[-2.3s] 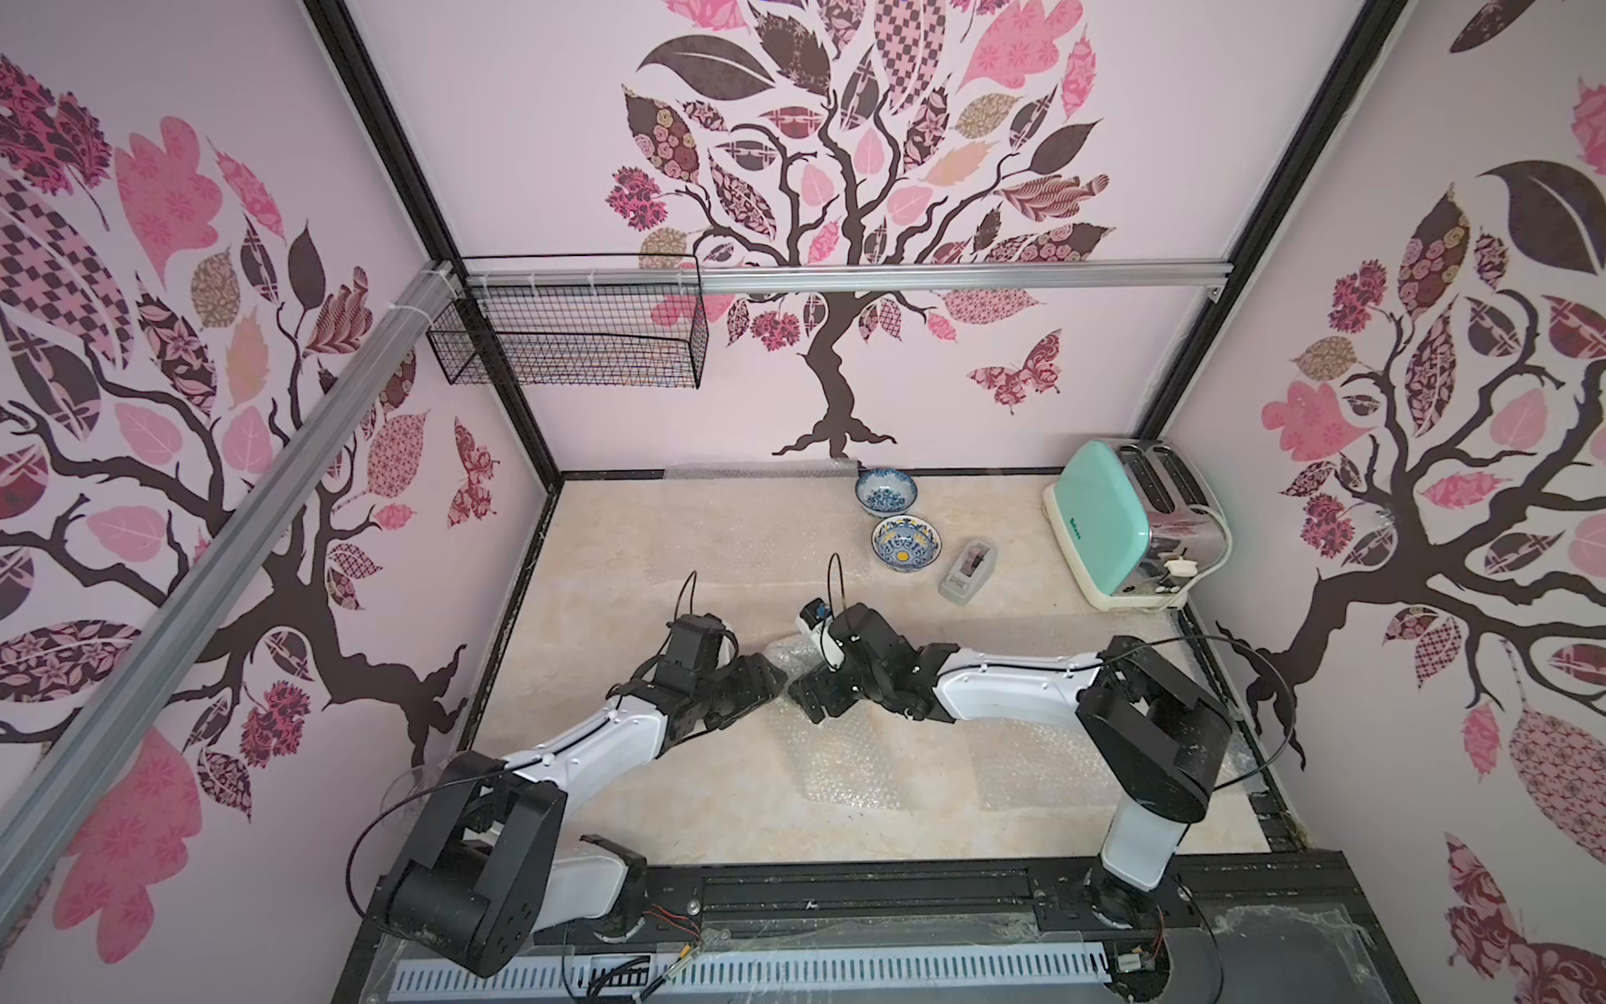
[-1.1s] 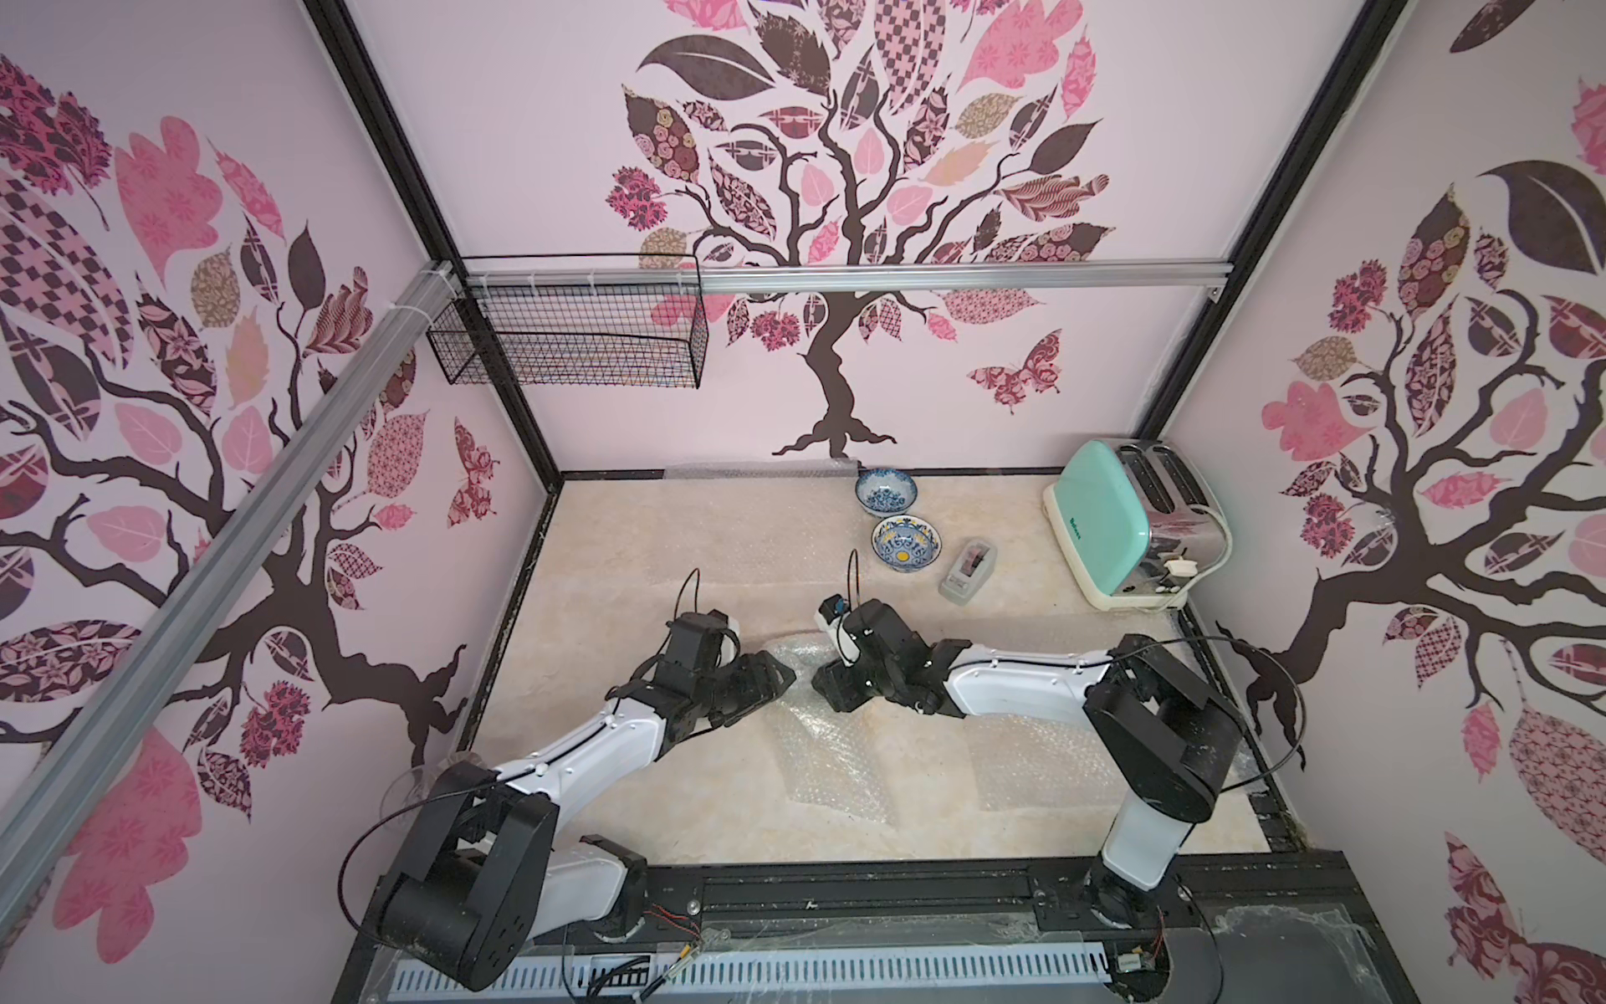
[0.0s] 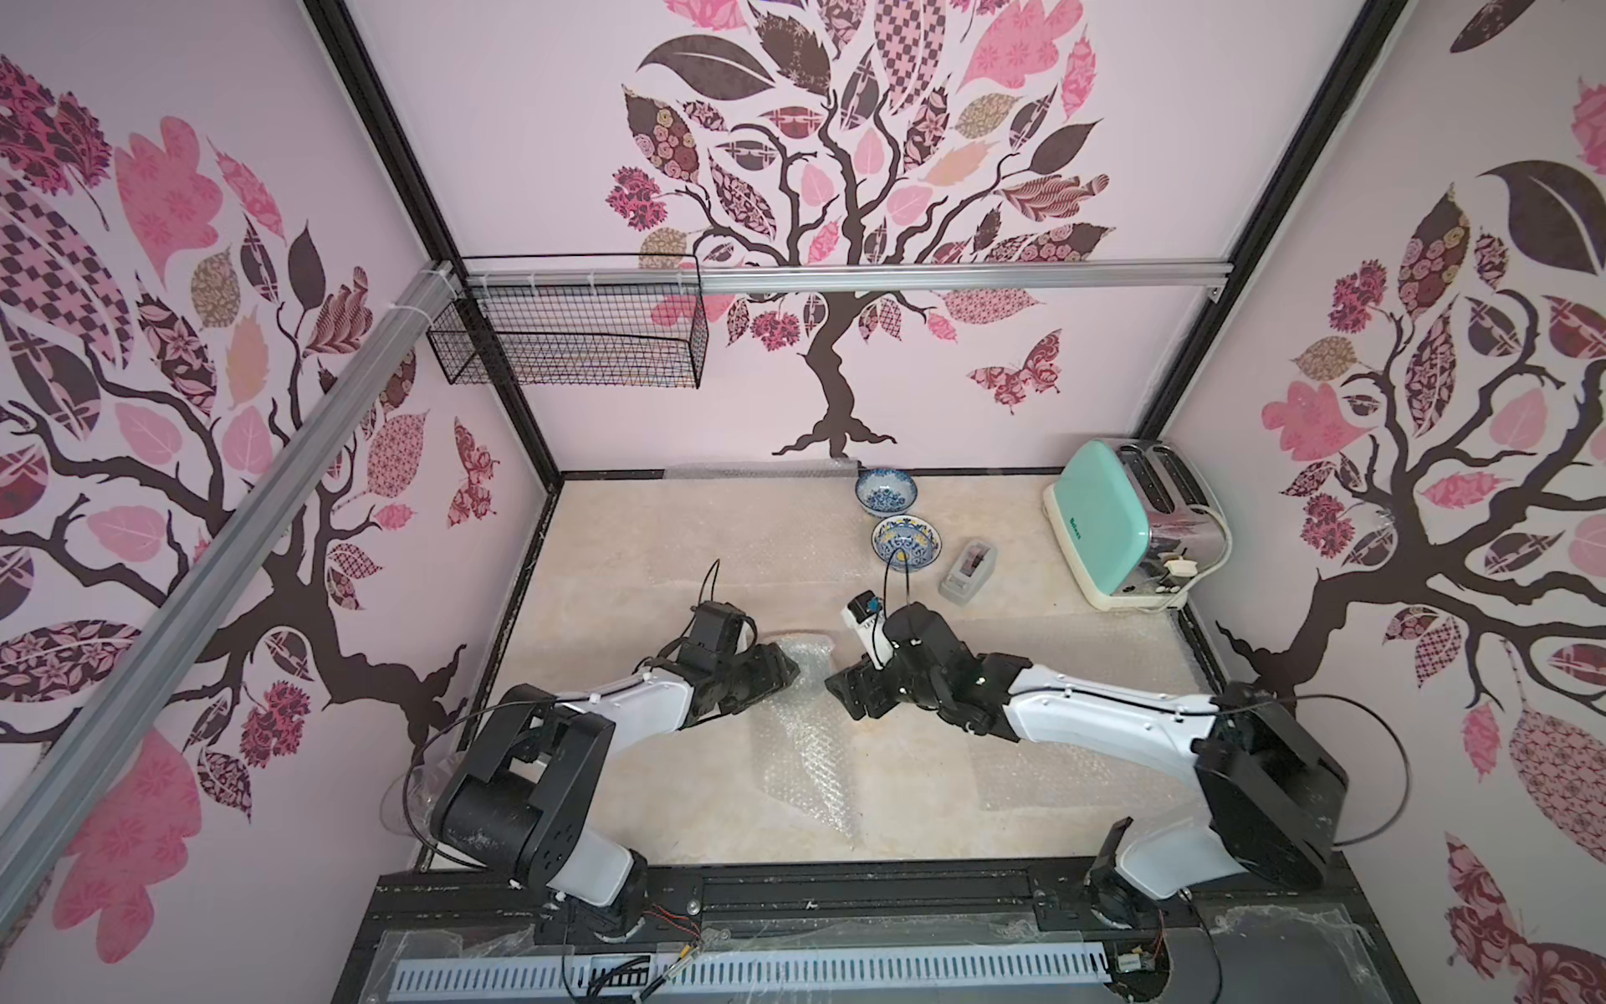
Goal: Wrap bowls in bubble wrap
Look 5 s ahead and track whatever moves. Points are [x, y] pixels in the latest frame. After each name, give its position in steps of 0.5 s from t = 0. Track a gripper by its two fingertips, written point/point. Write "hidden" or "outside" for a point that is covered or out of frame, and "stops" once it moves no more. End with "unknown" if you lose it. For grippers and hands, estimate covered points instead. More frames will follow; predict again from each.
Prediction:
clear bubble wrap sheet: [803, 723] [801, 723] [800, 723] [798, 705] [790, 674] stops
robot's left gripper: [766, 687]/[797, 670] [766, 686]/[796, 671] [766, 686]/[795, 672] [767, 686]/[793, 674] [770, 686]/[792, 676] [771, 685]/[794, 675] [718, 692]/[749, 670] [741, 711]/[776, 691] [746, 707]/[781, 685] [752, 697]/[783, 681] [750, 694]/[779, 678]
robot's right gripper: [826, 682]/[860, 657] [850, 824]/[881, 782] [835, 835]/[853, 814] [812, 764]/[813, 764] [795, 657]/[796, 657] [787, 658]/[787, 658] [783, 656]/[784, 655] [781, 658]/[781, 657] [781, 659]/[782, 659] [784, 658]/[812, 642] [810, 665]/[841, 619]

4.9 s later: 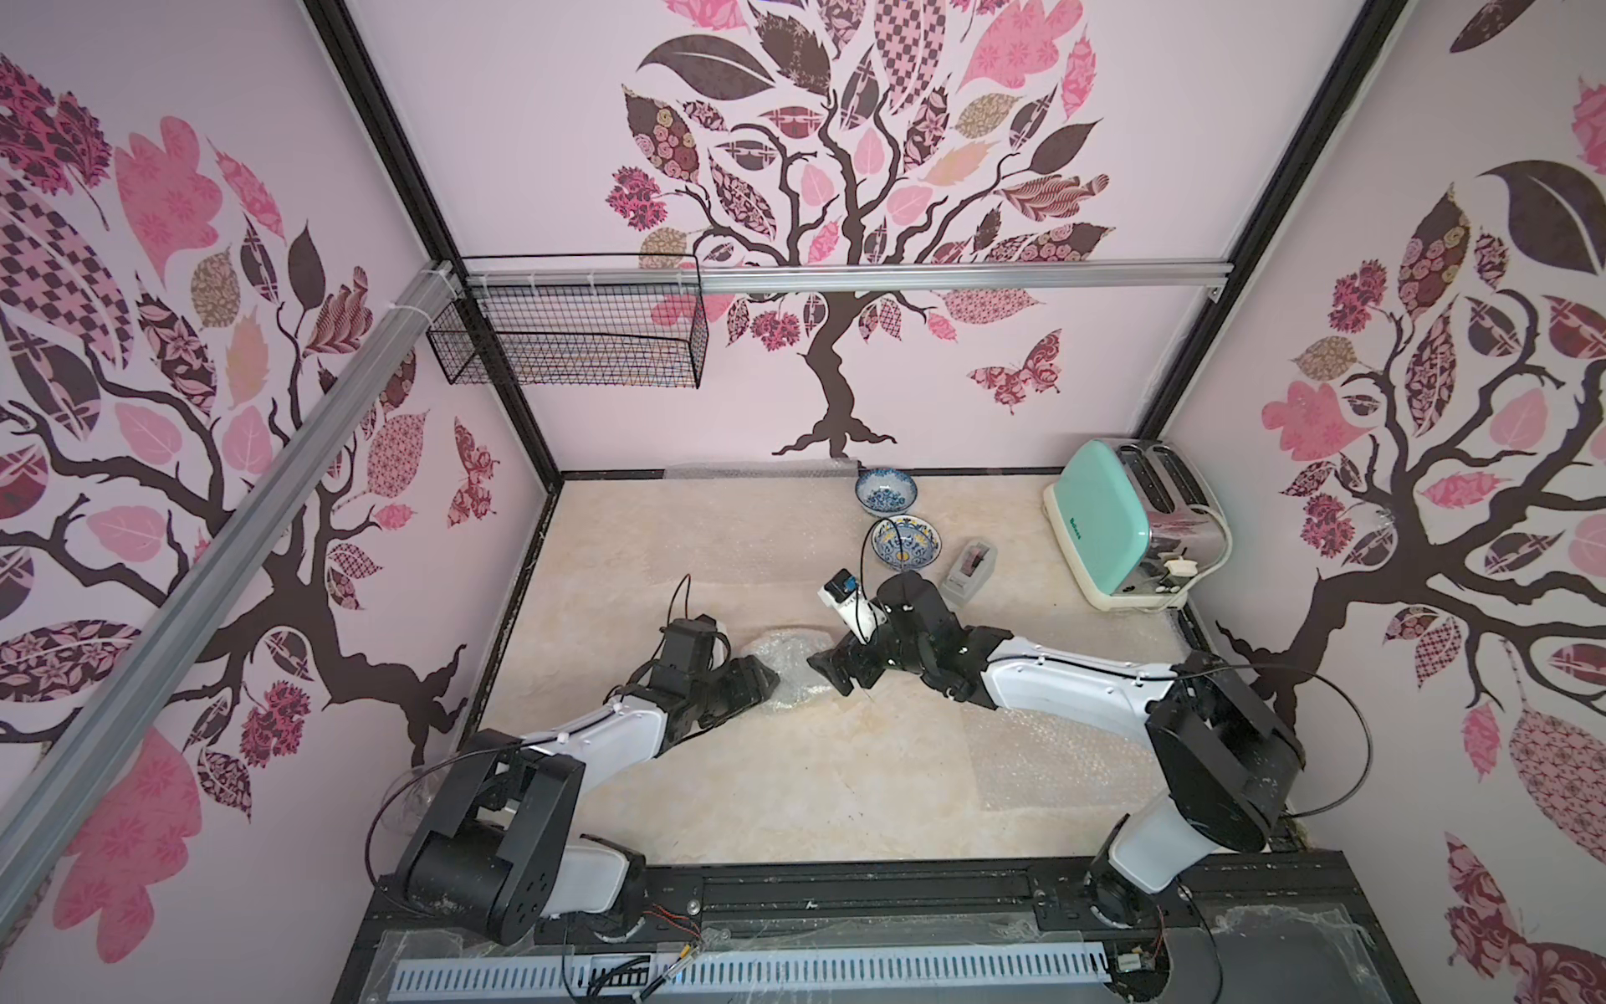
robot's left gripper: [748, 695]/[778, 679] [752, 696]/[781, 680] [752, 694]/[782, 678] [753, 694]/[783, 678] [753, 694]/[783, 678] [753, 694]/[782, 678] [748, 690]/[779, 672] [704, 685]/[740, 659] [749, 724]/[782, 696] [743, 697]/[775, 670] [748, 690]/[780, 664]
robot's right gripper: [809, 659]/[843, 617] [795, 660]/[818, 609] [786, 638]/[813, 605] [794, 635]/[823, 610] [782, 628]/[809, 607] [789, 638]/[810, 628] [803, 648]/[814, 645] [807, 653]/[817, 653] [804, 654]/[816, 655] [812, 675]/[824, 676] [811, 677]/[823, 679]

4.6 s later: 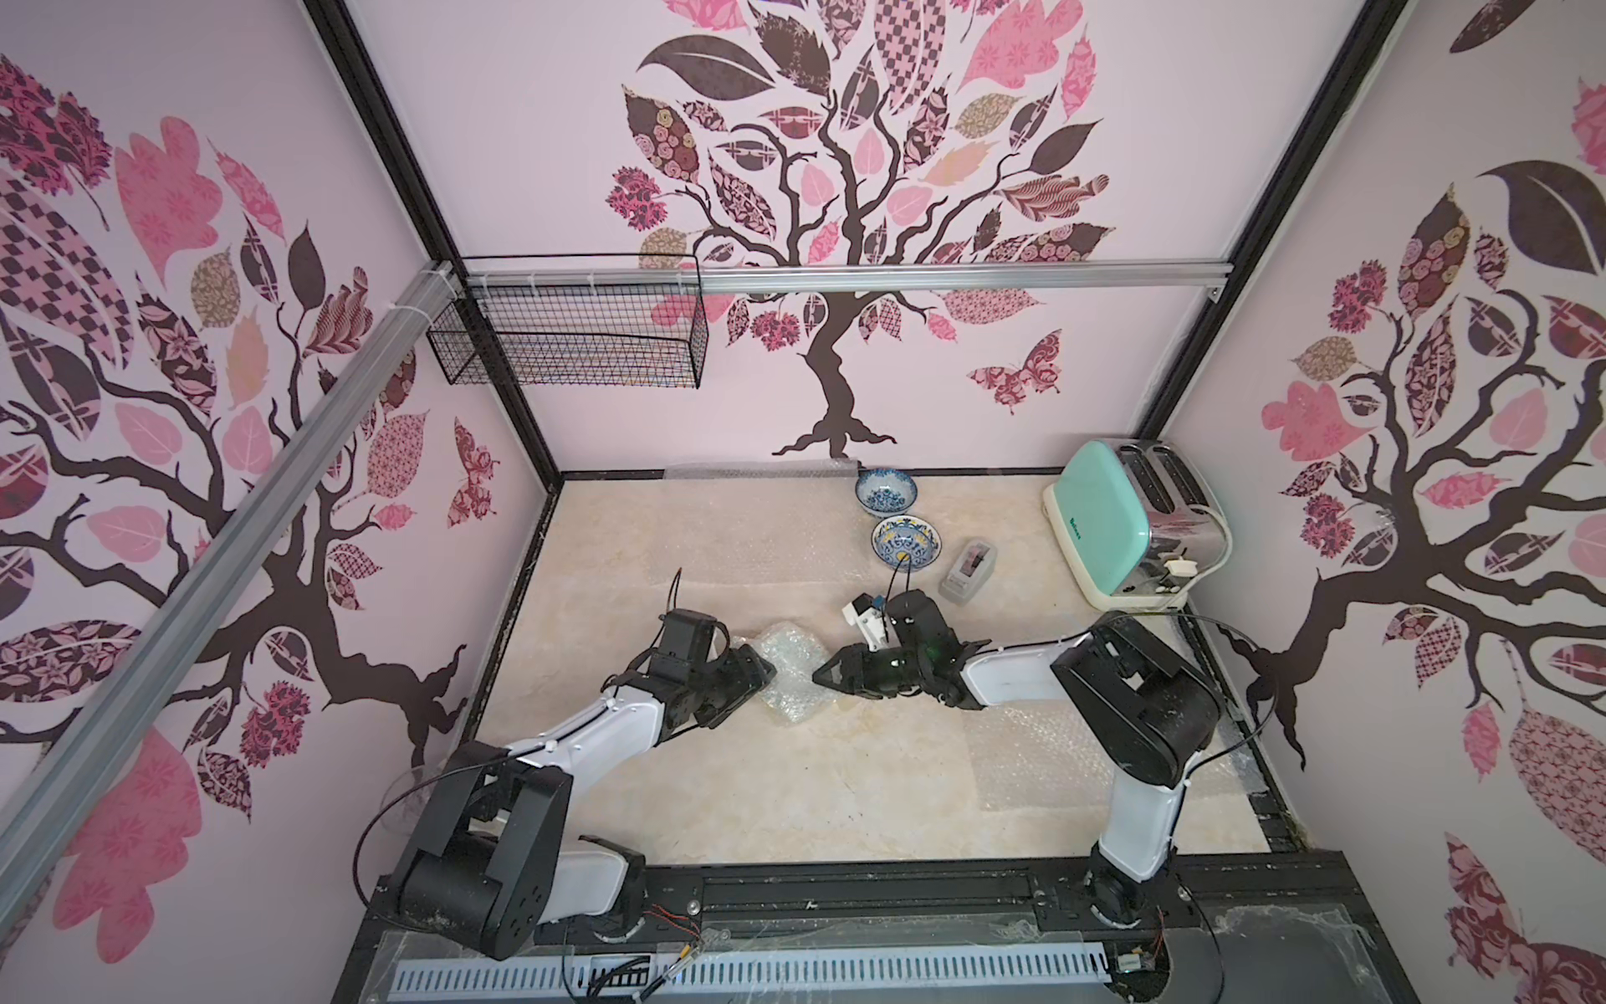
robot's right gripper: [812, 677]/[824, 679] [811, 677]/[823, 679] [811, 673]/[836, 672] [793, 649]/[822, 631] [809, 642]/[831, 633] [809, 644]/[827, 637] [817, 625]/[841, 616] [928, 581]/[949, 588] [970, 556]/[984, 568] [961, 554]/[974, 566] [954, 560]/[965, 573]

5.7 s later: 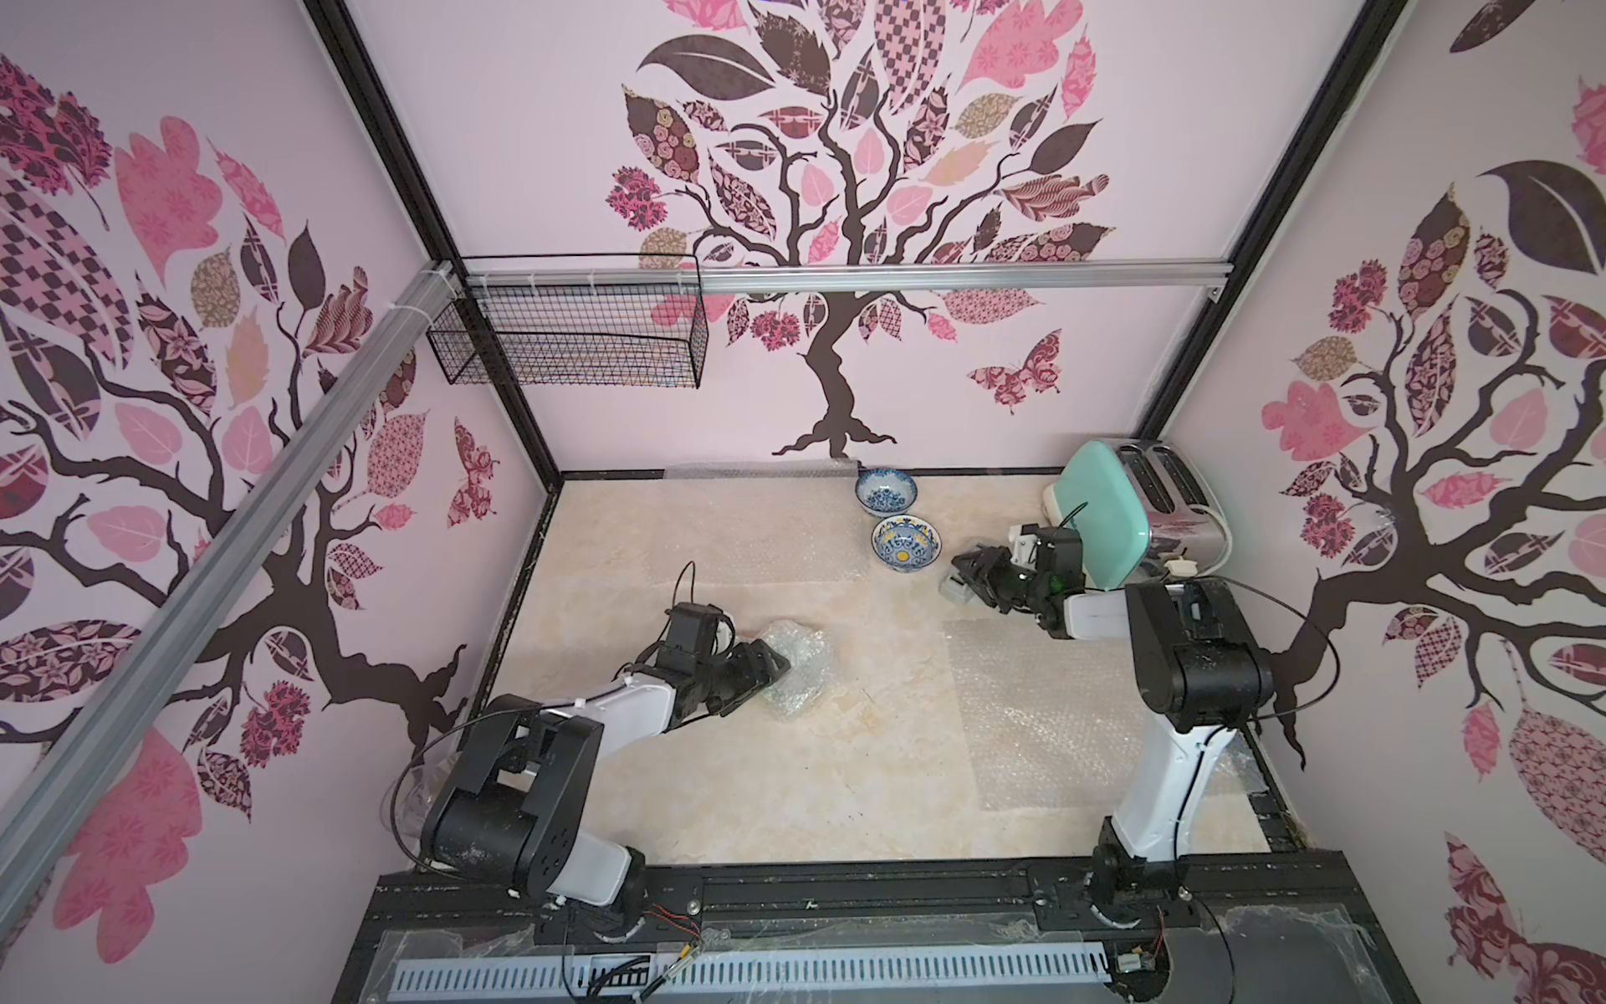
clear tape strip: hidden hidden hidden [960, 573] [958, 571] [951, 580] [949, 590] [947, 594] [944, 599] [923, 585] [861, 609]
robot's right gripper: [953, 558]/[960, 569] [954, 559]/[958, 567] [955, 564]/[956, 566] [956, 565]/[956, 565] [957, 567]/[957, 567] [950, 579]/[950, 579] [948, 596]/[948, 596] [947, 595]/[947, 595] [945, 603]/[945, 603] [941, 595]/[941, 595] [850, 607]/[850, 607]

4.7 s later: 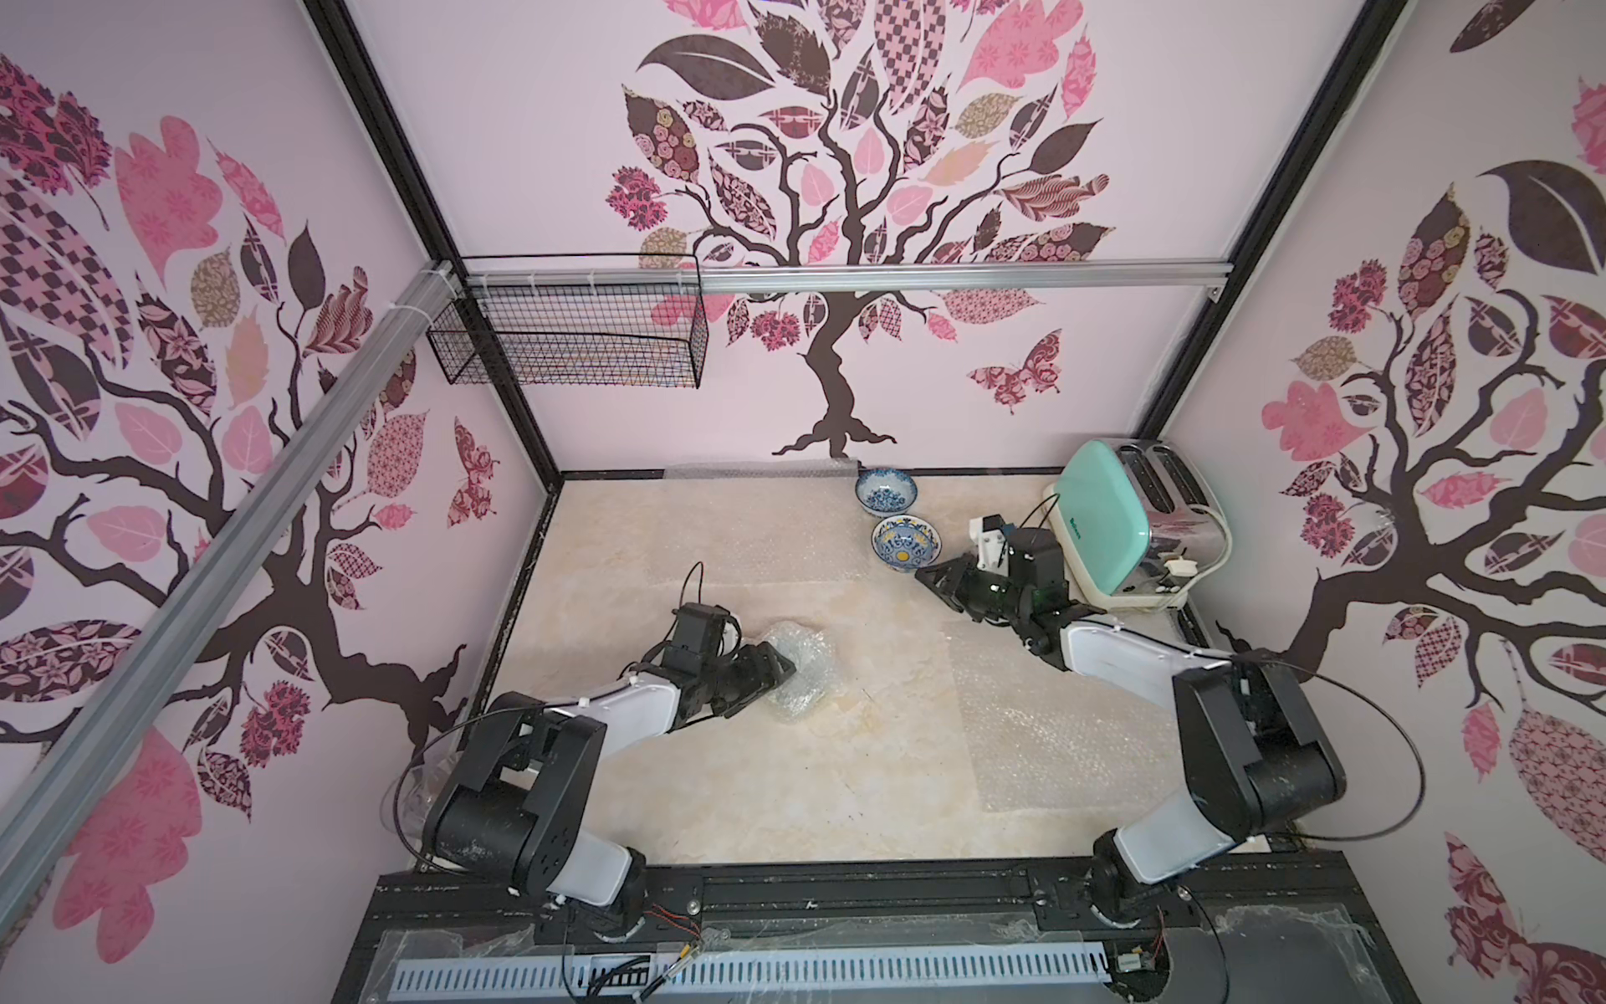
clear tape strip: [913, 577] [826, 631] [795, 650] stops
robot's left gripper: [763, 690]/[795, 669] [762, 690]/[794, 669] [762, 690]/[794, 669] [762, 689]/[794, 669] [761, 689]/[793, 668] [745, 679]/[778, 658] [737, 652]/[772, 632] [720, 641]/[761, 625] [745, 632]/[785, 631] stops
robot's right gripper: [918, 573]/[918, 573] [818, 637]/[818, 637] [798, 649]/[798, 649] stops

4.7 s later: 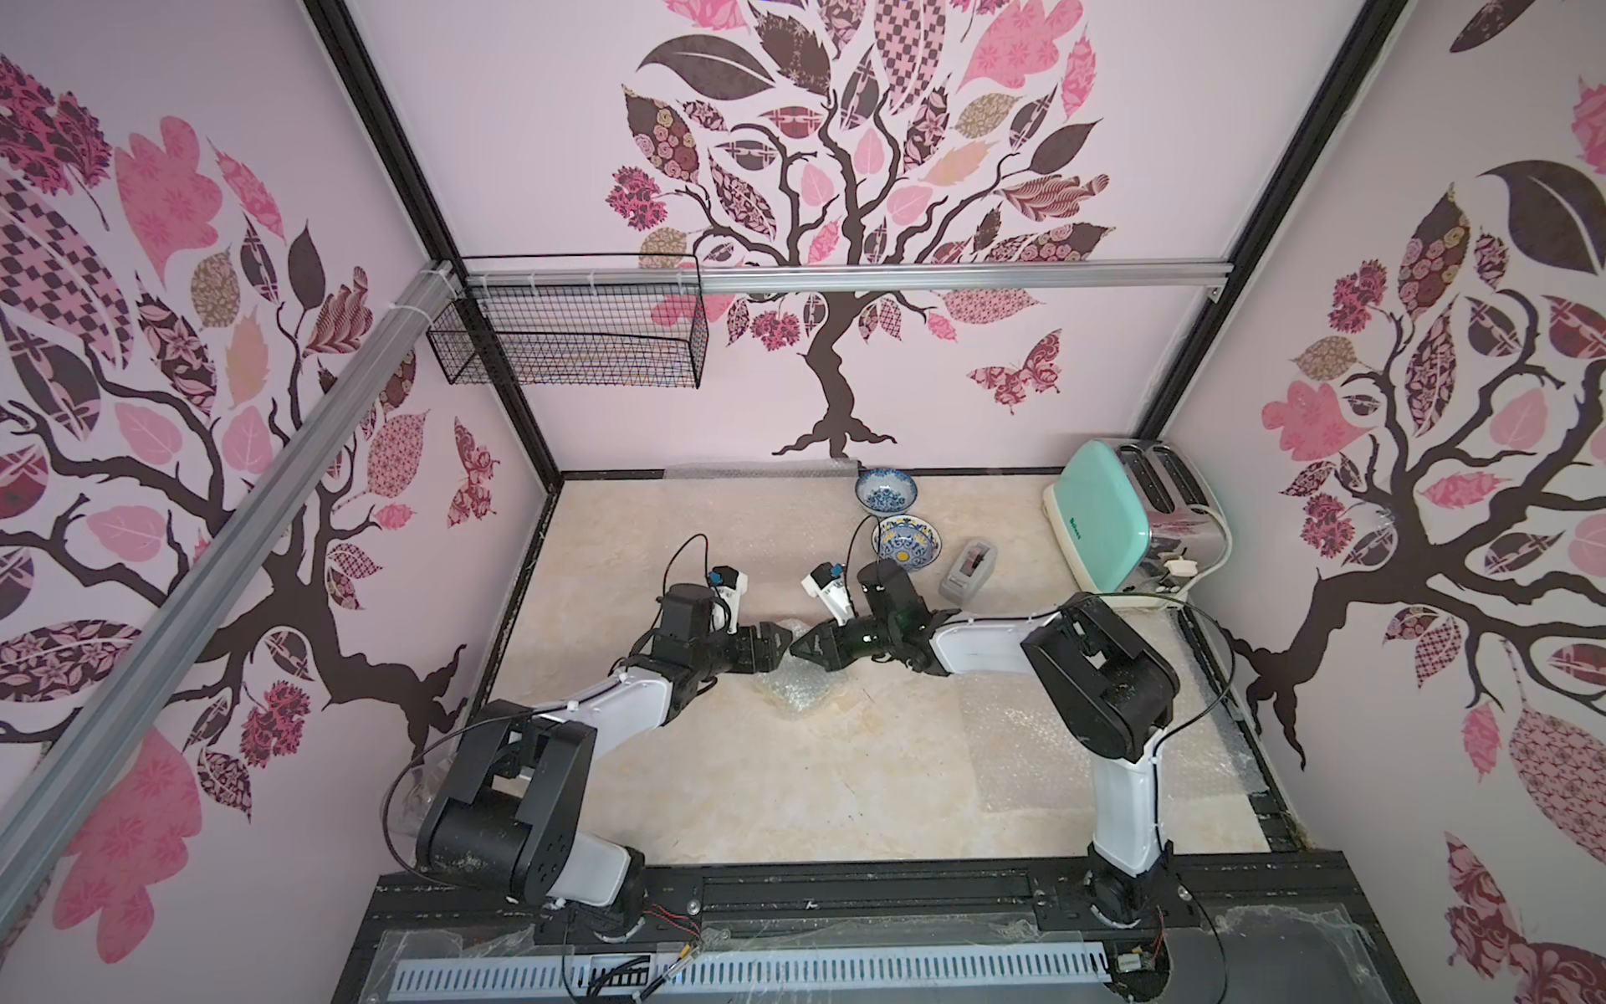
robot's left gripper: [751, 636]/[792, 636] [755, 639]/[795, 638] [759, 639]/[800, 638] [757, 640]/[798, 639] [758, 644]/[800, 642] [757, 645]/[799, 643] [757, 644]/[799, 643] [729, 639]/[774, 631] [757, 661]/[775, 652] [807, 665]/[811, 663] [800, 673]/[801, 672]
robot's right gripper: [789, 647]/[789, 647] [790, 649]/[790, 649] [793, 651]/[793, 651] [793, 648]/[804, 642] [800, 631]/[814, 623] [801, 631]/[814, 624] [795, 641]/[805, 637] stops

